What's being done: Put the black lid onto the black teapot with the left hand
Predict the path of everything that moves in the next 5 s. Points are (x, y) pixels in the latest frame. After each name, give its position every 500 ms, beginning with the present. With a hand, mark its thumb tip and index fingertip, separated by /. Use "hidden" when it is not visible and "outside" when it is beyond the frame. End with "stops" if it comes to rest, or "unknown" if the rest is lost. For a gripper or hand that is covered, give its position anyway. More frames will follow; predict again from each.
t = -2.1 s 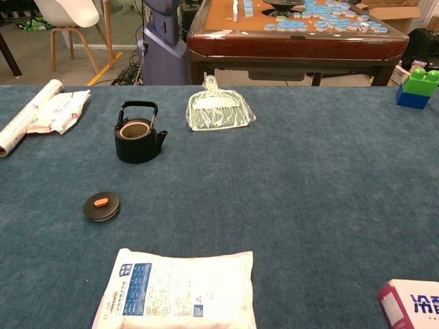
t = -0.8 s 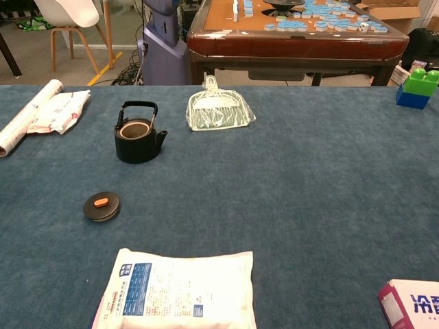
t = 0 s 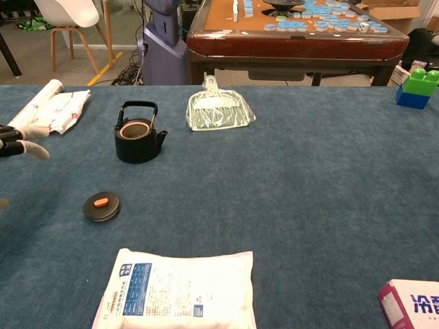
black lid with orange knob: (102, 206) (102, 206) (102, 206) (102, 206) (102, 206) (102, 206) (102, 206) (100, 209) (100, 212) (98, 189) (95, 150)
left robot hand: (8, 202)/(47, 157) (34, 208)/(73, 167) (59, 210)/(96, 172) (78, 216)/(112, 179) (85, 219)/(118, 183) (87, 221)/(120, 185) (86, 222)/(119, 187) (85, 224)/(114, 193) (85, 225)/(112, 196) (83, 202)/(112, 174) (80, 164)/(110, 135)
right robot hand: (433, 40)/(406, 0) (405, 45)/(375, 1) (404, 44)/(372, 2) (413, 42)/(381, 0) (419, 43)/(387, 1) (421, 45)/(389, 4) (422, 47)/(390, 8) (422, 48)/(391, 8) (423, 47)/(392, 8) (424, 44)/(394, 5) (425, 39)/(397, 1)

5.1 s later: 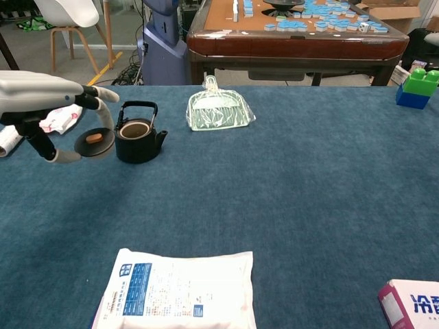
black lid with orange knob: (95, 143) (117, 130) (135, 121) (144, 114) (150, 110) (149, 107) (142, 106) (139, 108) (142, 112) (142, 114) (141, 120)
left robot hand: (79, 156)/(110, 127) (102, 142)/(131, 118) (121, 131)/(149, 110) (132, 122)/(157, 103) (137, 117)/(162, 100) (137, 113)/(161, 97) (130, 112)/(154, 97) (127, 115)/(151, 99) (130, 119)/(154, 103) stops
right robot hand: (425, 38)/(397, 0) (429, 32)/(402, 0) (431, 26)/(405, 0) (427, 26)/(401, 0) (426, 26)/(400, 0) (418, 27)/(392, 0) (408, 28)/(382, 0) (403, 29)/(378, 0) stops

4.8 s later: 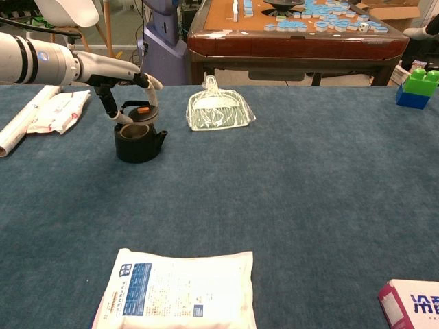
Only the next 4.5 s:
black lid with orange knob: (143, 114) (136, 128) stops
left robot hand: (132, 121)/(154, 106) (130, 122)/(154, 107) (128, 120)/(152, 105) (117, 125)/(142, 107) (115, 138)/(139, 119) (118, 146)/(141, 127) (118, 144)/(142, 123) (83, 120)/(112, 96) (33, 100)/(67, 71) outside
right robot hand: (404, 32)/(379, 0) (405, 32)/(379, 0) (403, 31)/(377, 0) (401, 33)/(375, 0) (405, 36)/(379, 0) (412, 36)/(386, 0) (416, 34)/(390, 0) (418, 31)/(392, 0) outside outside

